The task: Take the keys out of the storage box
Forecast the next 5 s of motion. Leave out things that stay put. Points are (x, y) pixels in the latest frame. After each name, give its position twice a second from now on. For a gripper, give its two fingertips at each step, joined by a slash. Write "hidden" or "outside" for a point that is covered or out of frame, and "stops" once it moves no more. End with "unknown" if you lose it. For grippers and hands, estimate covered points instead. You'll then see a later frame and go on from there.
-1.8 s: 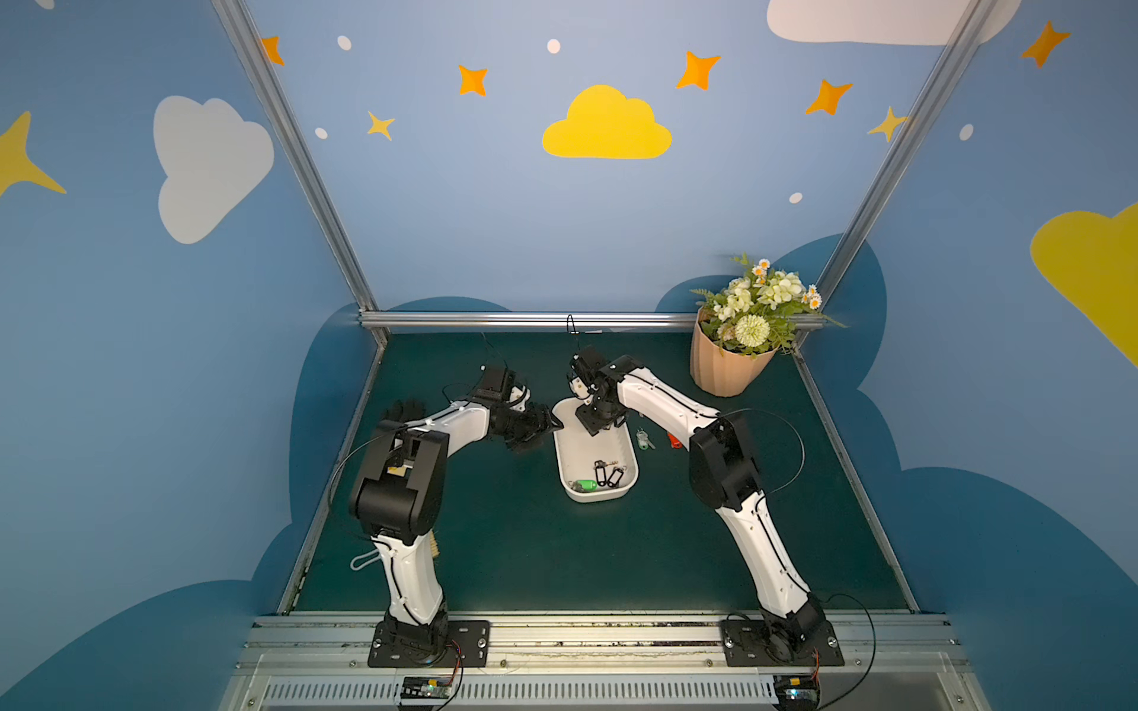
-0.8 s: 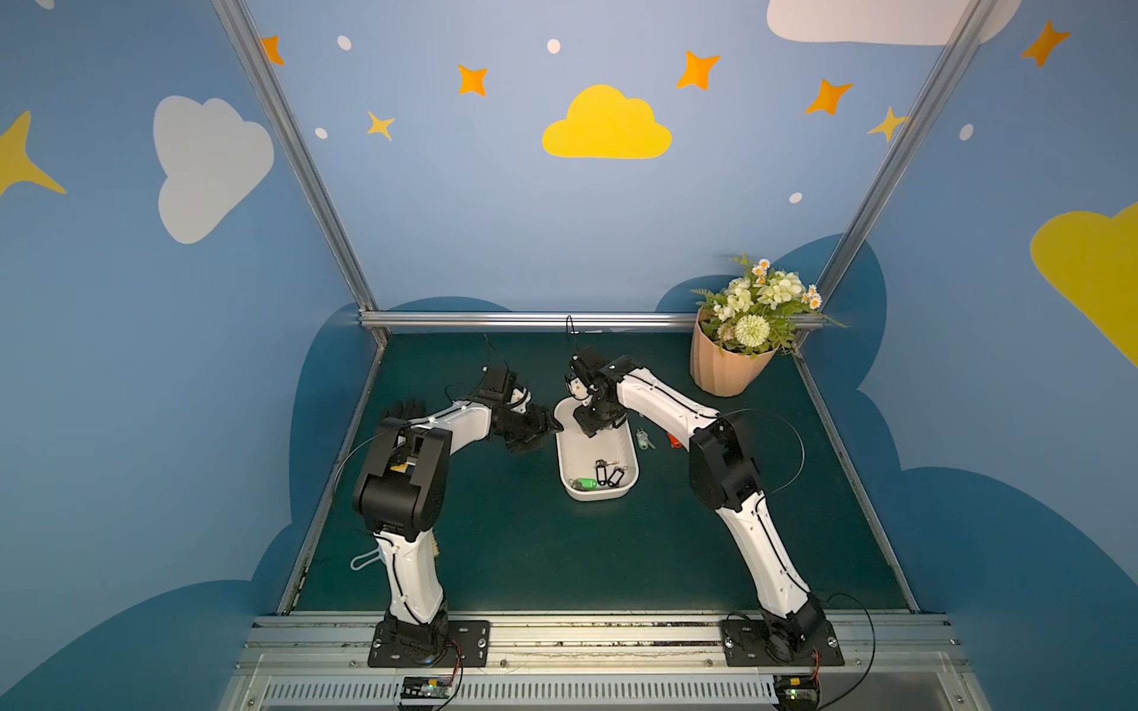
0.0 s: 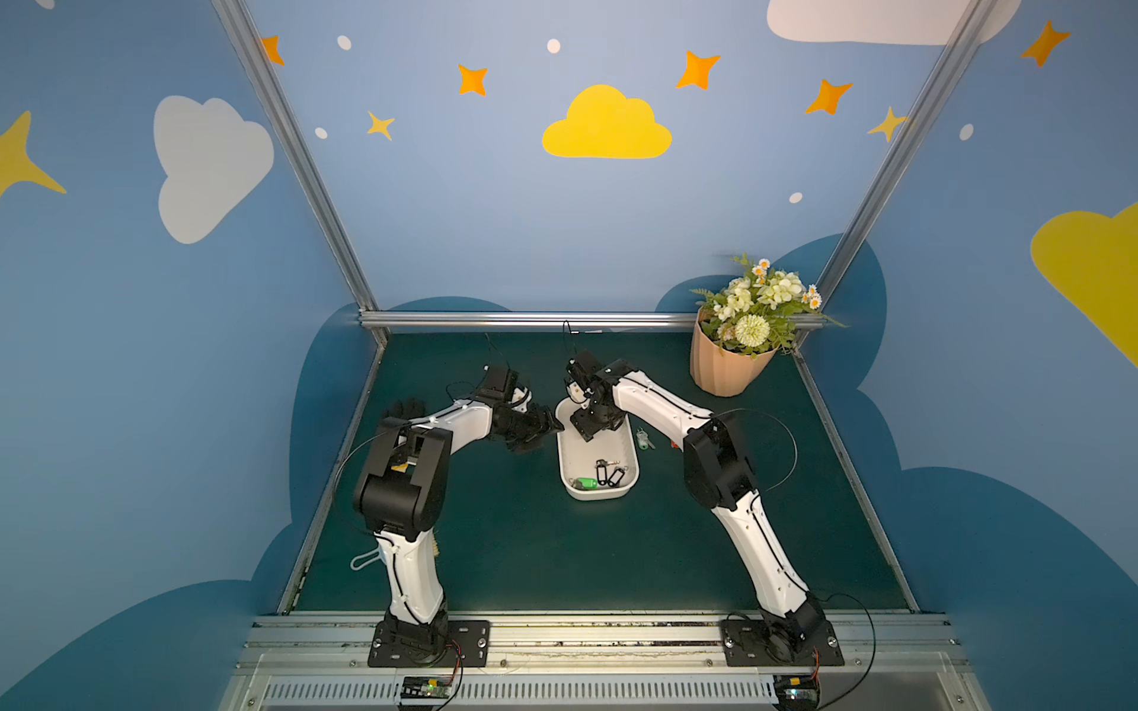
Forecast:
key with black tag: hidden hidden hidden hidden hidden hidden hidden (649, 444) (661, 467) (666, 484) (657, 482)
left gripper: (564, 425)/(555, 430) (564, 425)/(555, 430) (564, 425)/(555, 430) (564, 425)/(555, 430) (564, 425)/(555, 430) (564, 425)/(555, 430) (565, 419)/(556, 425) (553, 415)/(548, 423) (540, 415)/(538, 427) stops
right gripper: (580, 434)/(589, 441) (575, 440)/(584, 445) (586, 431)/(594, 436) (597, 428)/(604, 434) (594, 434)/(601, 439) (595, 434)/(602, 439) (600, 429)/(607, 435) (627, 435)/(634, 440) (660, 463)/(667, 468) (662, 477)/(668, 481) (649, 473)/(658, 477)

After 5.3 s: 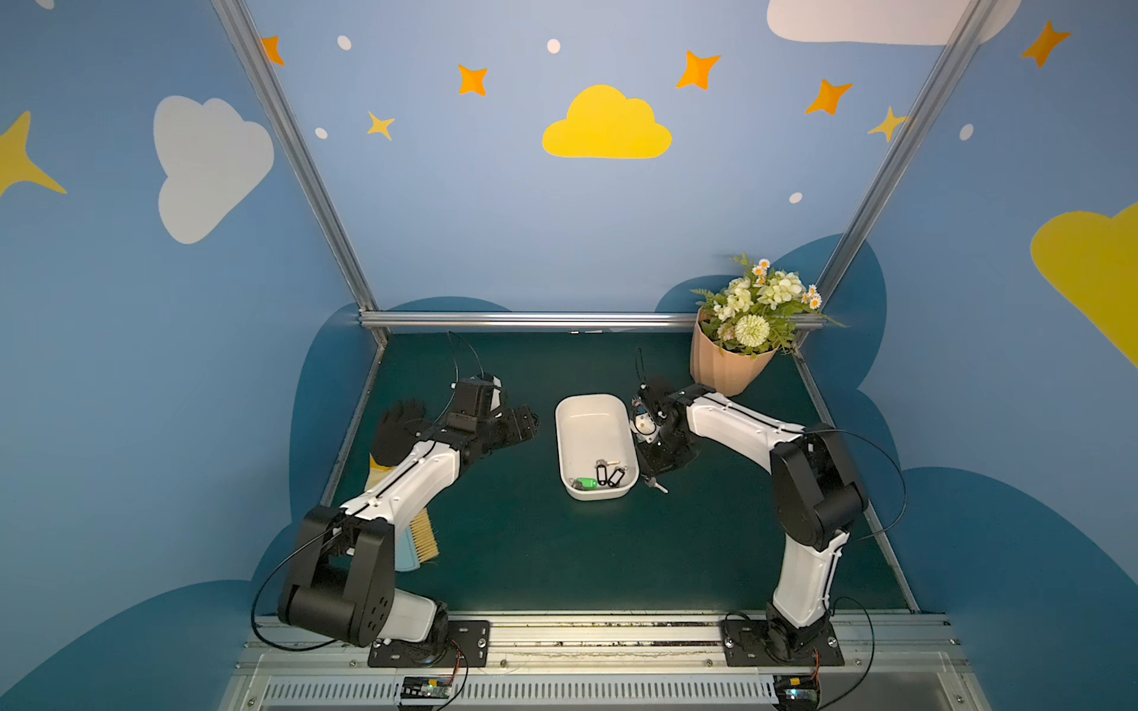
key with black and white tag: (601, 471) (601, 471) (601, 471) (601, 471) (601, 471) (604, 473) (605, 466) (647, 447) (691, 485) (695, 492) (679, 475)
left gripper: (537, 416)/(535, 428) (560, 423)/(553, 430) (567, 432)/(557, 437) (567, 435)/(557, 440) (567, 437)/(557, 442) (567, 437)/(557, 443) (567, 435)/(557, 441) (562, 422)/(554, 430) (549, 419)/(545, 429) stops
right gripper: (642, 471)/(653, 476) (628, 427)/(638, 435) (594, 460)/(605, 469) (591, 465)/(601, 472) (592, 467)/(603, 474) (597, 471)/(604, 475) (601, 460)/(608, 466) (650, 433)/(657, 439) (689, 478)/(694, 483) (689, 485)/(697, 488) (672, 466)/(681, 467)

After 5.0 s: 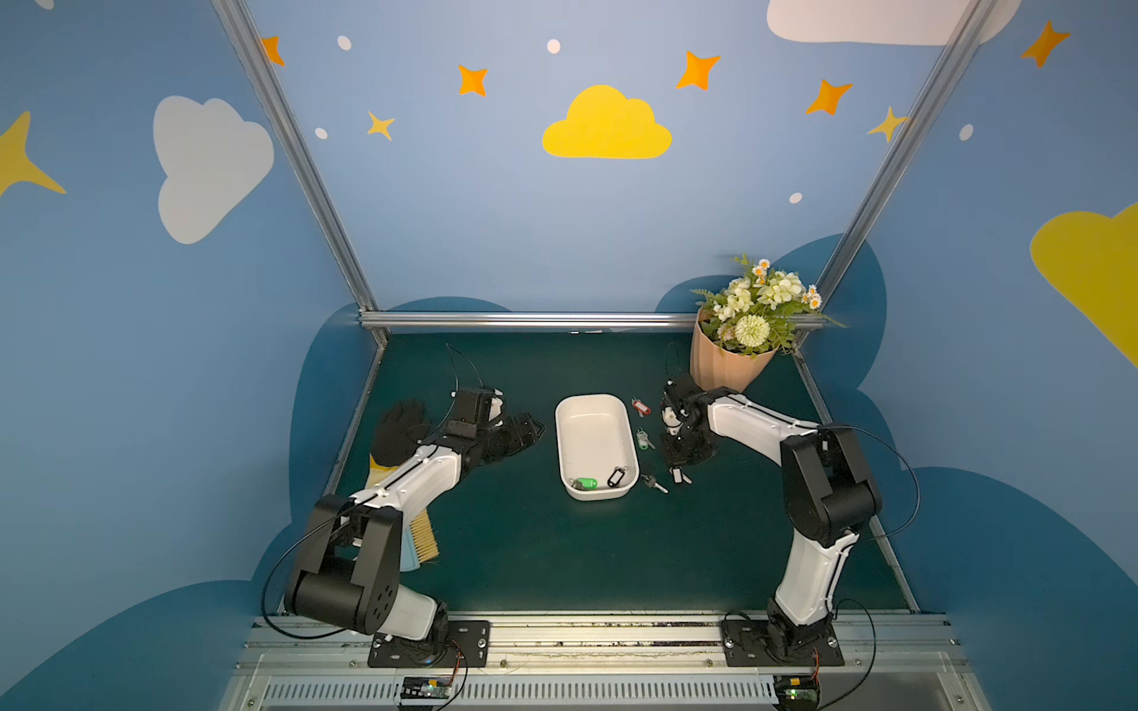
white storage box: (596, 448) (596, 448) (596, 448) (596, 448) (594, 448) (591, 445) (584, 453) (578, 463) stops
key with black and white tag: (615, 476) (615, 476) (615, 476) (615, 476) (612, 476) (605, 477) (583, 482) (587, 497) (596, 501) hidden (605, 494)
key with green tag: (585, 483) (585, 483) (585, 483) (585, 483) (583, 483) (581, 483) (568, 492) (563, 502) (568, 506) stops
left gripper: (542, 425)/(539, 435) (548, 418)/(544, 428) (565, 427)/(557, 432) (564, 435)/(555, 439) (562, 435)/(553, 441) (561, 438)/(550, 441) (551, 440)/(542, 444) (546, 449)/(537, 453) (548, 456)/(539, 460) stops
right gripper: (672, 466)/(681, 467) (672, 453)/(685, 457) (610, 428)/(621, 435) (594, 469)/(606, 473) (596, 483)/(610, 485) (595, 477)/(609, 478) (589, 454)/(602, 460) (574, 484)/(586, 493) (583, 501)/(594, 507) (590, 502)/(599, 507) (591, 486)/(598, 492)

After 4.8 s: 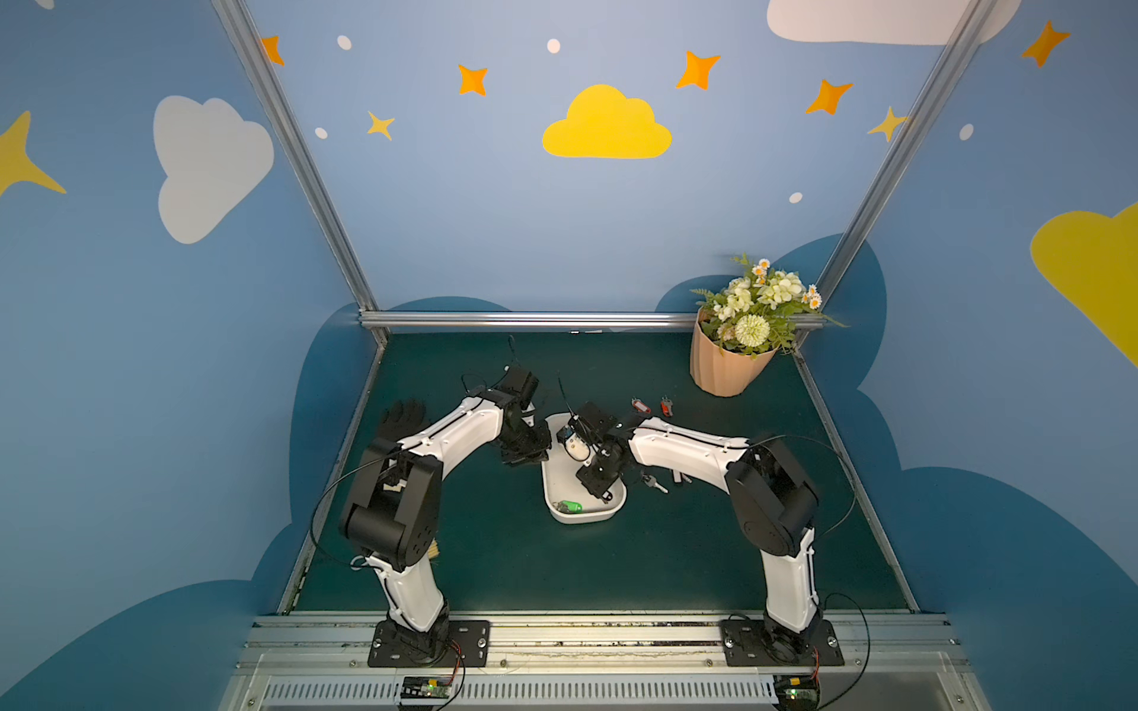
white storage box: (583, 467) (585, 467) (585, 466) (584, 466) (584, 466) (582, 466) (577, 466) (565, 466) (549, 470) (559, 465) (582, 467)
key with black and white tag: (605, 494) hidden (640, 459) (646, 481) (652, 503) (656, 521) stops
key with green tag: (571, 507) (573, 507) (573, 505) (571, 505) (570, 505) (567, 505) (560, 504) (557, 503) (558, 501) (572, 488) (602, 482)
left gripper: (549, 459)/(541, 462) (551, 457)/(542, 460) (553, 457)/(544, 460) (552, 456)/(543, 460) (552, 456)/(543, 459) (550, 454)/(542, 457) (546, 449)/(538, 451) (538, 443)/(529, 444) (531, 440)/(522, 439) (540, 438)/(531, 436) (551, 450)/(542, 450)
right gripper: (592, 492)/(599, 498) (589, 475)/(596, 480) (638, 453)/(645, 459) (641, 475)/(649, 480) (645, 498)/(653, 502) (647, 512)/(656, 517) (644, 495)/(654, 505) (642, 483)/(653, 496) (642, 480)/(654, 494) (642, 480)/(654, 494) (619, 476)/(632, 488)

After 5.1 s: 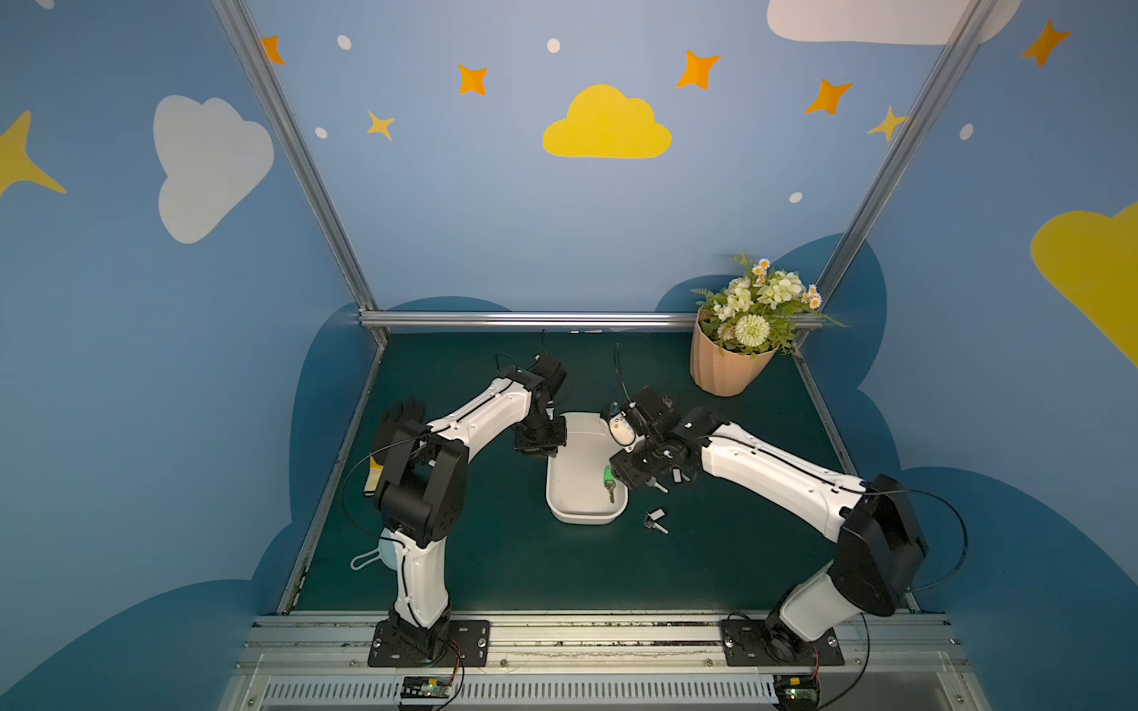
left gripper: (553, 453)/(544, 453) (534, 448)/(527, 453) (514, 443)/(510, 452) stops
right gripper: (613, 475)/(626, 487) (602, 481)/(620, 483) (590, 486)/(614, 478) (582, 491)/(614, 480) (581, 493)/(616, 485) (584, 493)/(616, 486) (586, 490)/(614, 484) (587, 489)/(613, 482) (587, 490)/(612, 479) (591, 498)/(606, 490) (599, 498)/(610, 494)

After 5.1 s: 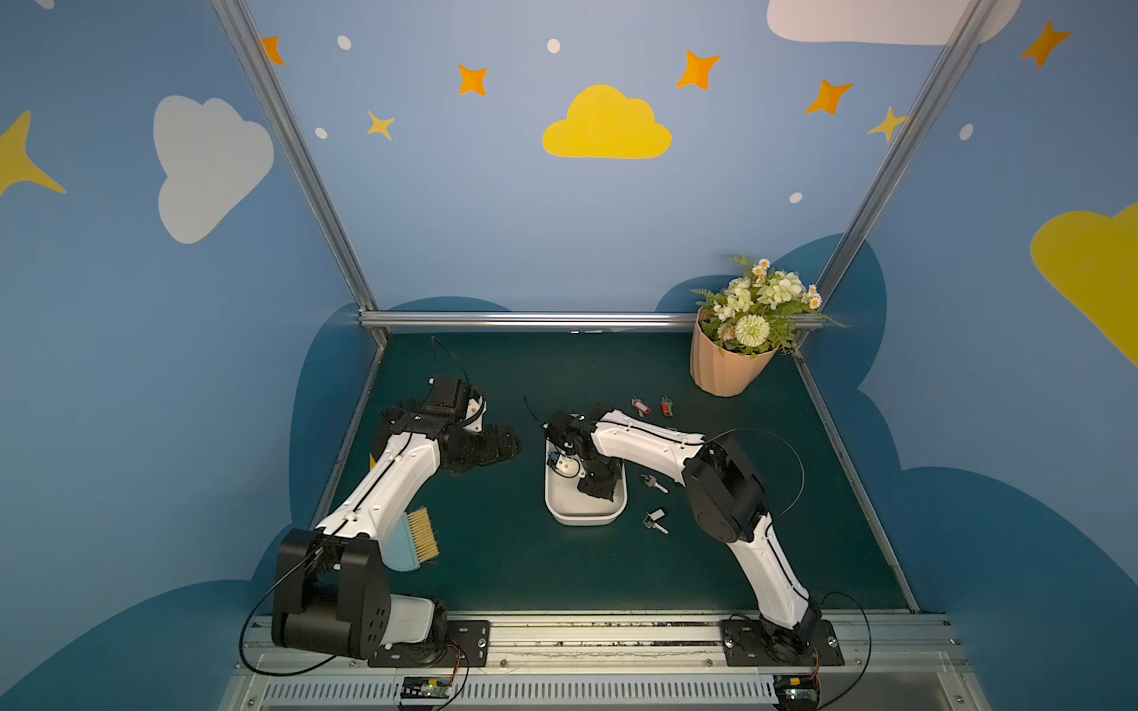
key with green tag: (606, 485) (606, 485) (605, 485) (605, 485) (603, 482) (646, 497) (689, 511) stops
left gripper: (519, 439)/(516, 453) (519, 439)/(516, 453) (519, 439)/(516, 453) (519, 439)/(516, 453) (521, 439)/(517, 453) (520, 431)/(517, 445) (519, 423)/(517, 438) (511, 425)/(510, 440) (480, 446)/(484, 464) (448, 466)/(457, 487) (453, 467)/(461, 487)
right gripper: (601, 498)/(612, 494) (597, 491)/(608, 489) (597, 492)/(606, 491) (599, 492)/(606, 492) (601, 489)/(608, 489) (639, 497)/(646, 497) (678, 506)/(685, 506) (683, 497)/(697, 497) (709, 485)/(722, 473) (736, 474)/(747, 450) (725, 466)/(736, 444)

